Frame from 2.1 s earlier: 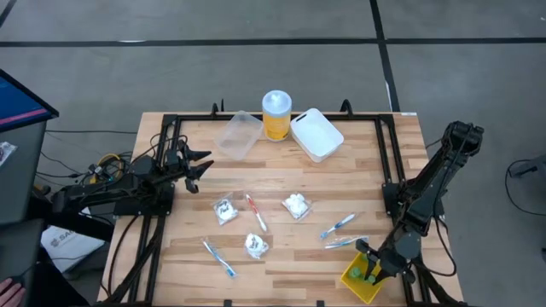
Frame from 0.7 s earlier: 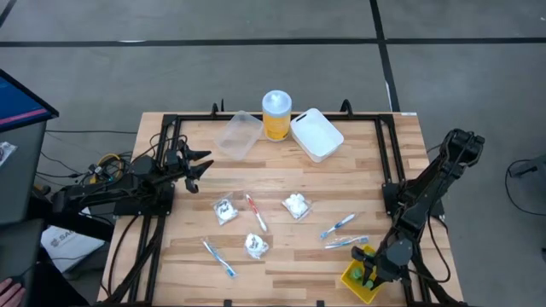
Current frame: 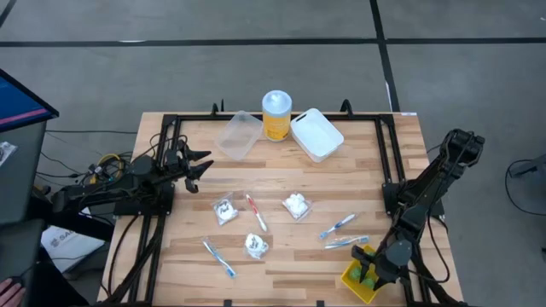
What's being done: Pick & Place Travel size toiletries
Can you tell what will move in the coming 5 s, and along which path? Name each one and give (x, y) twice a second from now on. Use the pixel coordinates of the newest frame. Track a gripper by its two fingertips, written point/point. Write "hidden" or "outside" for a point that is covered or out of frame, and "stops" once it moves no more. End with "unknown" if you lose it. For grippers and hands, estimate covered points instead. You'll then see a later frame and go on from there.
wrapped dark blue toothbrush: (339, 225) (339, 225) (339, 225) (339, 225) (339, 225) (339, 225) (337, 222) (330, 205) (314, 164) (310, 126) (317, 118)
robot's right gripper: (374, 291)/(361, 284) (374, 293)/(361, 286) (371, 288)/(358, 280) (329, 223)/(323, 209) (330, 221)/(325, 209) (343, 229)/(338, 218) (342, 223)/(339, 217) (338, 216)/(338, 215) (319, 172)/(320, 170) (311, 128)/(311, 126) (321, 123)/(322, 122)

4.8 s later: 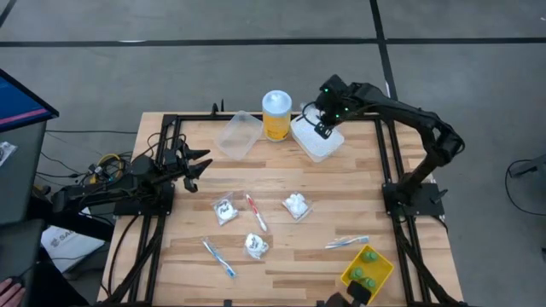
wrapped dark blue toothbrush: (317, 119) (315, 126) (313, 137) stops
wrapped light blue toothbrush: (346, 242) (346, 242) (346, 242) (346, 242) (346, 242) hidden hidden (343, 238) (324, 206) (319, 125) (314, 122)
robot's right gripper: (321, 124)/(322, 122) (318, 130)/(319, 128) (318, 137)/(321, 133) (323, 137)/(328, 128) (330, 216)/(330, 203) (330, 252)/(328, 241) (334, 251)/(332, 240) (328, 235)/(327, 234) (311, 203)/(311, 202) (304, 124)/(304, 124) (308, 118)/(308, 118)

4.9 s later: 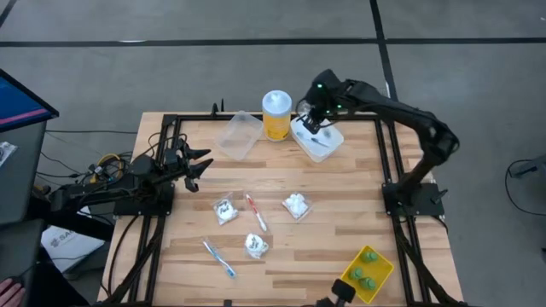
wrapped light blue toothbrush: (315, 119) (310, 136) (311, 143) hidden (310, 143) stops
wrapped red toothbrush: (256, 211) (256, 211) (256, 211) (256, 211) (256, 211) (256, 211) (256, 211) (256, 211) (256, 211) (261, 201) (269, 185)
robot's left gripper: (211, 151)/(213, 159) (211, 151)/(213, 159) (211, 151)/(213, 159) (211, 150)/(214, 158) (213, 152)/(215, 160) (210, 146)/(209, 151) (244, 168)/(245, 176) (257, 197)/(251, 212) (259, 208)/(252, 220) (259, 204)/(258, 206) (267, 190)/(267, 190)
robot's right gripper: (308, 115)/(309, 114) (305, 128)/(308, 124) (303, 128)/(310, 121) (274, 181)/(280, 173) (264, 218)/(271, 210) (263, 212)/(270, 203) (295, 198)/(294, 185) (331, 179)/(331, 169) (327, 180)/(327, 171) (328, 183)/(328, 175) (314, 183)/(315, 175)

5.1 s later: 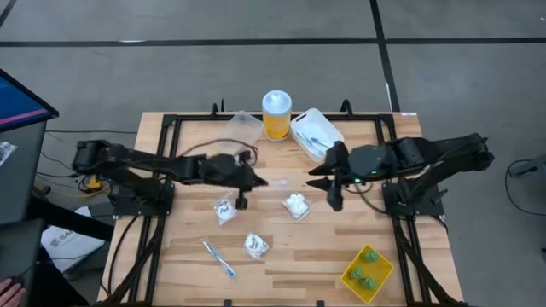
wrapped red toothbrush: (270, 182) (252, 151) (260, 155) (265, 145) (303, 128) (313, 131) (314, 139) (314, 142) (314, 142) (314, 142) hidden
wrapped blue and white toothbrush: (219, 258) (219, 258) (219, 258) (219, 258) (219, 258) (219, 258) (219, 258) (220, 257) (221, 254) (222, 252) (230, 223)
robot's left gripper: (267, 182)/(267, 182) (249, 149)/(249, 149) (261, 153)/(261, 153) (262, 147)/(262, 147) (249, 153)/(250, 161) (242, 168)/(243, 180) (238, 197)/(236, 213) (232, 240)/(225, 256) (226, 252)/(217, 268) (223, 252)/(221, 256) (237, 232)/(237, 234)
robot's right gripper: (307, 181)/(309, 173) (267, 167)/(270, 152) (259, 143)/(263, 131) (261, 138)/(262, 136) (288, 110)/(289, 108) (314, 119)/(316, 117) (312, 126)/(321, 118) (318, 114)/(328, 106) (317, 122)/(327, 114) (317, 124)/(326, 114) (331, 149)/(336, 138)

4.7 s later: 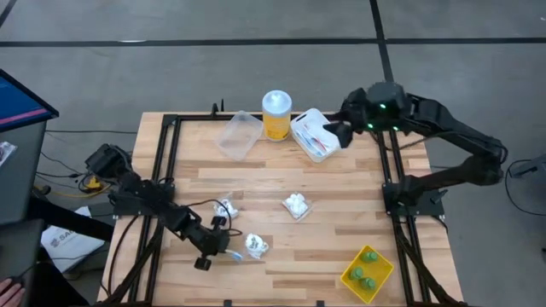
wrapped blue and white toothbrush: (223, 251) (234, 205) (245, 177) (253, 175) (260, 174) (264, 173) (264, 169) (288, 142) (317, 132) stops
robot's left gripper: (225, 251)/(225, 252) (242, 204)/(242, 204) (244, 169)/(244, 170) (256, 176)/(256, 177) (261, 174)/(261, 175) (264, 174)/(264, 175) (264, 170)/(264, 177) (259, 163)/(262, 175) (244, 160)/(249, 171) (238, 176)/(243, 189) (220, 182)/(228, 192)
robot's right gripper: (323, 126)/(331, 116) (320, 159)/(325, 146) (267, 171)/(270, 155) (256, 173)/(256, 157) (256, 172)/(256, 159) (256, 166)/(256, 163) (259, 158)/(259, 155) (284, 129)/(285, 126) (315, 111)/(317, 109) (311, 121)/(319, 113) (319, 102)/(327, 94)

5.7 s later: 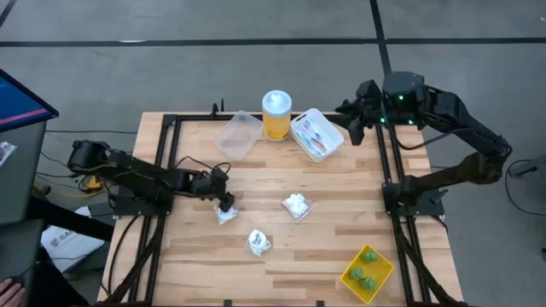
clear packet with printed white contents: (225, 210) (227, 209) (228, 215) (241, 187) (241, 144) (234, 136) (237, 144) stops
robot's left gripper: (224, 187)/(234, 197) (224, 192)/(230, 197) (229, 198)/(229, 198) (241, 172)/(241, 172) (235, 129)/(235, 129) (230, 117)/(232, 118) (240, 118)/(248, 127) (270, 164)/(274, 176) (280, 184)/(285, 194) (282, 192)/(288, 203) (283, 198)/(288, 208)
robot's right gripper: (330, 119)/(335, 111) (329, 124)/(333, 117) (330, 125)/(333, 119) (340, 123)/(341, 118) (340, 123)/(342, 118) (342, 125)/(343, 120) (360, 134)/(360, 127) (414, 137)/(412, 130) (398, 168)/(396, 163) (375, 193)/(374, 193) (367, 210)/(367, 210)

